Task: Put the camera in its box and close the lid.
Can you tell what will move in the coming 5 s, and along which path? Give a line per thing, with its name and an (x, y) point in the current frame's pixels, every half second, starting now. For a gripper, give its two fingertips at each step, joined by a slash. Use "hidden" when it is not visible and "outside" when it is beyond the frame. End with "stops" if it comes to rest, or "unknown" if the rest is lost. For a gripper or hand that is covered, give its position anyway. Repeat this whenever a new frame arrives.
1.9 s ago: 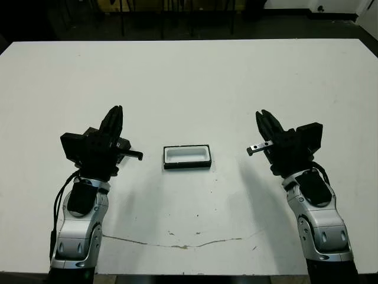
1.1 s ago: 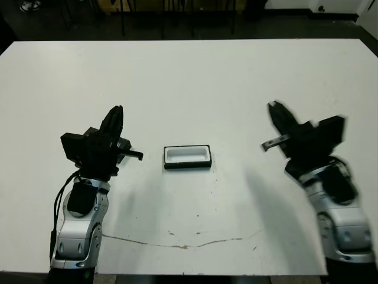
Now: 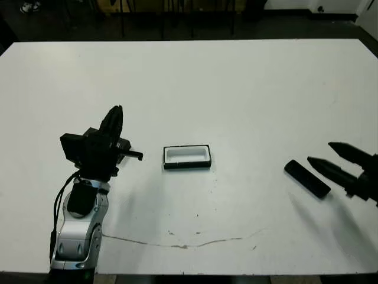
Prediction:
right gripper: (307, 157)/(328, 143) (306, 167)/(327, 151) (304, 177)/(326, 158) (304, 183)/(327, 162) (301, 179)/(318, 165) (304, 175)/(314, 165) (309, 171)/(316, 164) (303, 159)/(307, 154) (293, 147)/(301, 140) (286, 164)/(309, 152) (280, 181)/(317, 164)

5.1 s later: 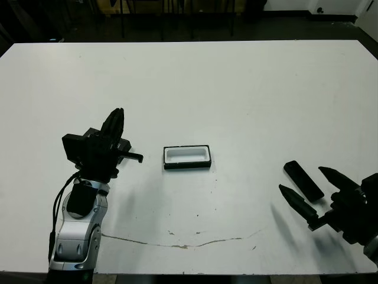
right gripper: (279, 185)/(318, 167) (276, 194)/(314, 181) (282, 193)/(320, 183) (291, 188)/(320, 181) (290, 194)/(298, 190) (295, 180)/(299, 177) (302, 161)/(307, 157) (305, 155)/(323, 147) (297, 167)/(323, 155) (288, 181)/(319, 165) (286, 184)/(317, 166)

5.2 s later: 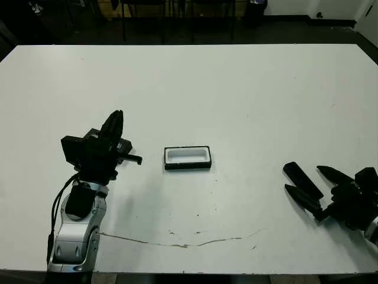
slim black camera: (304, 181) (304, 181) (304, 180) (300, 154) (286, 117) (226, 105) (198, 123) (195, 135) (192, 146) (189, 153) (186, 154)
left gripper: (117, 111)/(122, 111) (115, 109)/(119, 109) (114, 108)/(119, 108) (115, 110)/(119, 110) (114, 111)/(119, 112) (110, 111)/(115, 111) (106, 110)/(111, 110) (108, 111)/(113, 111) (110, 112)/(115, 112) stops
right gripper: (285, 185)/(317, 166) (292, 185)/(317, 177) (296, 188)/(308, 181) (293, 163)/(306, 155) (280, 128)/(293, 117) (226, 117)/(234, 99) (201, 133)/(204, 115) (197, 143)/(200, 126) (193, 153)/(196, 137) (189, 159)/(192, 144) (186, 159)/(190, 144)

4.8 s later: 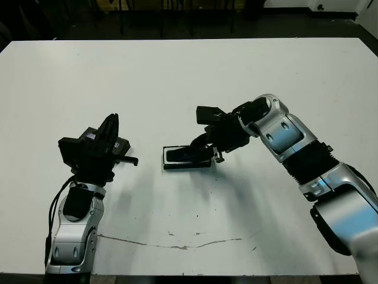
left gripper: (112, 114)/(117, 114) (112, 113)/(117, 114) (112, 113)/(117, 114) (112, 113)/(117, 113) (105, 111)/(110, 111) (57, 133)/(61, 134) (4, 163)/(7, 166) (68, 149)/(70, 151) (64, 169)/(65, 172) (74, 160)/(75, 163) (80, 150)/(81, 153)
right gripper: (187, 159)/(190, 144) (185, 159)/(189, 144) (196, 161)/(191, 136) (212, 141)/(213, 101) (223, 116)/(250, 88) (243, 114)/(260, 100) (260, 110)/(265, 106) (263, 106)/(269, 102) stops

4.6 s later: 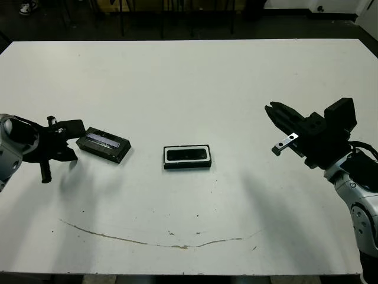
black box lid: (103, 145) (106, 144) (108, 143) (114, 141) (122, 140) (132, 141) (140, 143) stops
left gripper: (76, 156)/(77, 159) (81, 149)/(82, 151) (86, 141)/(87, 144) (93, 134)/(94, 137) (105, 127)/(106, 130) (122, 123)/(123, 126) (136, 122)/(137, 125) (122, 114)/(123, 117) (115, 113)/(120, 120) (120, 120)/(131, 134) (120, 118)/(145, 141)
right gripper: (265, 106)/(270, 102) (265, 107)/(270, 103) (264, 108)/(269, 104) (266, 108)/(271, 104) (267, 108)/(271, 104) (266, 108)/(271, 105) (265, 110)/(270, 107) (266, 112)/(270, 108) (266, 113)/(270, 110) (266, 116)/(270, 113) (266, 119)/(270, 116)

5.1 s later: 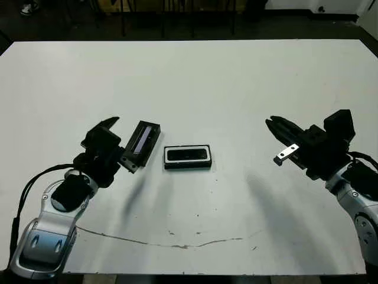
left gripper: (119, 117)/(148, 142) (121, 119)/(154, 141) (124, 121)/(160, 139) (128, 124)/(167, 138) (124, 130)/(163, 137) (120, 133)/(158, 137) (118, 135)/(155, 140) (118, 136)/(153, 142) (119, 138)/(151, 144) (120, 139)/(150, 146) (121, 139)/(148, 149)

